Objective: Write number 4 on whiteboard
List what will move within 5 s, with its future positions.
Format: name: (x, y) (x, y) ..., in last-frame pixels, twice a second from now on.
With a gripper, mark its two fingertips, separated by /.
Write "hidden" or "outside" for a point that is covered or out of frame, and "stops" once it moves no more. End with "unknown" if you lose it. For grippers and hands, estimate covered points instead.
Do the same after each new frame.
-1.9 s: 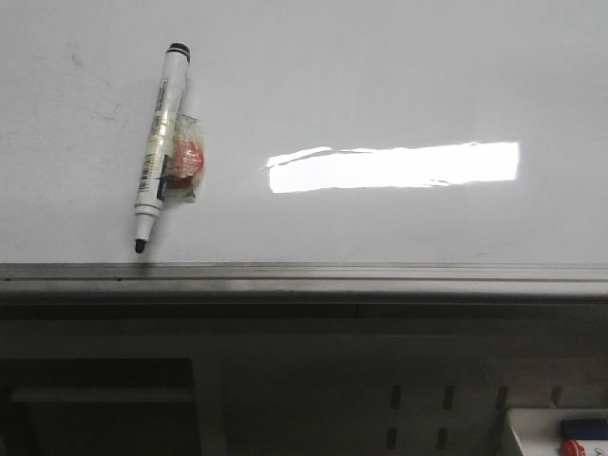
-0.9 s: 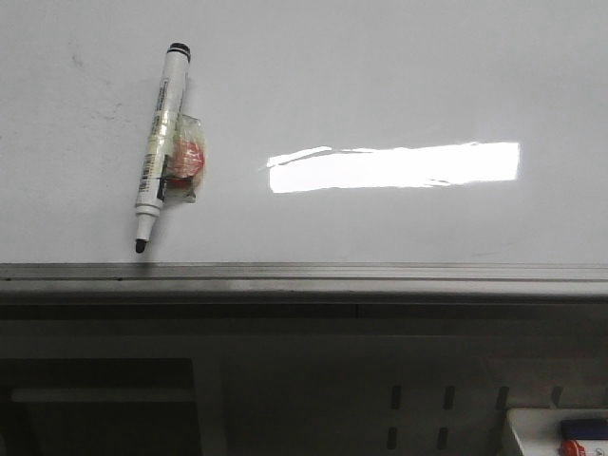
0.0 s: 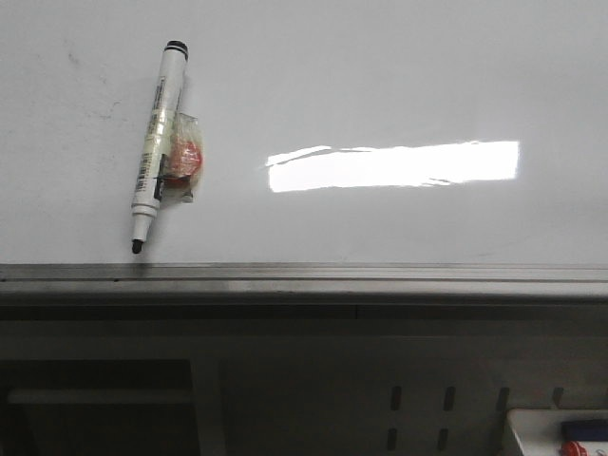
white marker with taped red magnet: (163, 144) (163, 144) (163, 144) (166, 142) (222, 70) (269, 18) (256, 49) (244, 56) (233, 64) (277, 51) (358, 26)
left gripper: outside (13, 128)/(0, 152) (126, 149)/(81, 172) (193, 126)/(174, 204) (224, 86)/(226, 160) (235, 83)/(229, 129) (191, 103)/(187, 168) (176, 112)/(172, 172) (160, 120)/(156, 177) outside outside
right gripper: outside outside outside outside outside outside outside outside (228, 63)/(242, 24) (280, 48)/(292, 16) (366, 24)/(373, 3)

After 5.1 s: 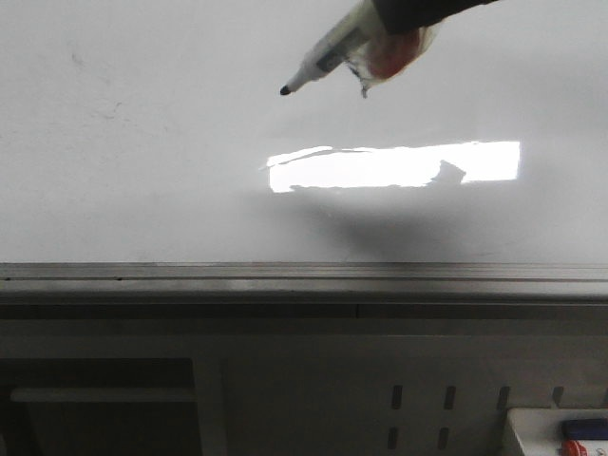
white marker with taped red magnet: (374, 21) (372, 15) (355, 55) (302, 119) (319, 137) (386, 122) (411, 86) (355, 54) (351, 69) (352, 93) (351, 207)
right gripper: (383, 19)/(389, 0) (379, 13)/(386, 0) (359, 49)/(381, 11) (306, 115)/(318, 56) (323, 132)/(342, 65) (390, 114)/(432, 47) (423, 73)/(451, 33) (364, 41)/(385, 0) (356, 59)/(385, 14) (356, 83)/(387, 27) (353, 198)/(394, 95)

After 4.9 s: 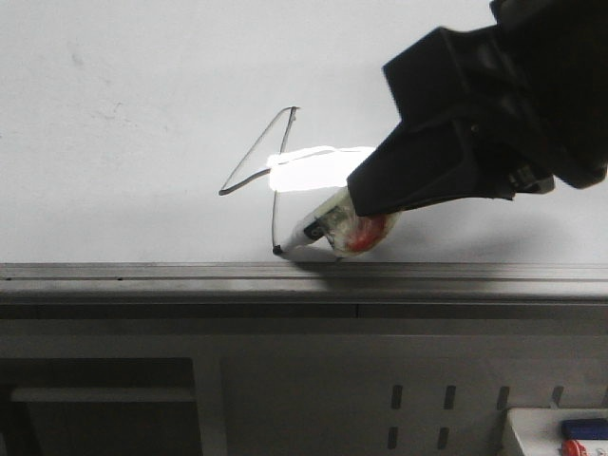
white marker with taped red magnet: (351, 207) hidden hidden (185, 0) hidden hidden hidden (119, 0) (160, 37) (188, 49) (190, 49)
left gripper: outside outside outside (138, 5)/(106, 49) (147, 0)/(114, 43) (163, 8)/(121, 63) (166, 0)/(135, 41) (182, 59)/(164, 84) (205, 59)/(199, 126) (228, 55)/(226, 137) (231, 55)/(228, 138)

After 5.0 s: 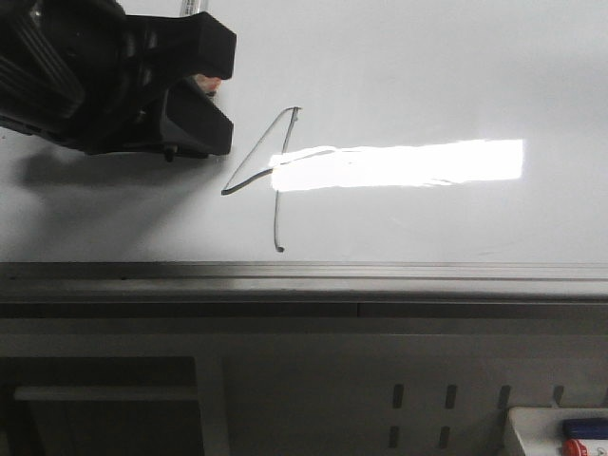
white marker with taped red magnet: (190, 49) (206, 66) (222, 83) stops
left gripper: (231, 55)/(228, 138) (235, 74)/(190, 127) (239, 93)/(152, 116) (176, 0)/(109, 8) outside outside outside outside outside outside outside

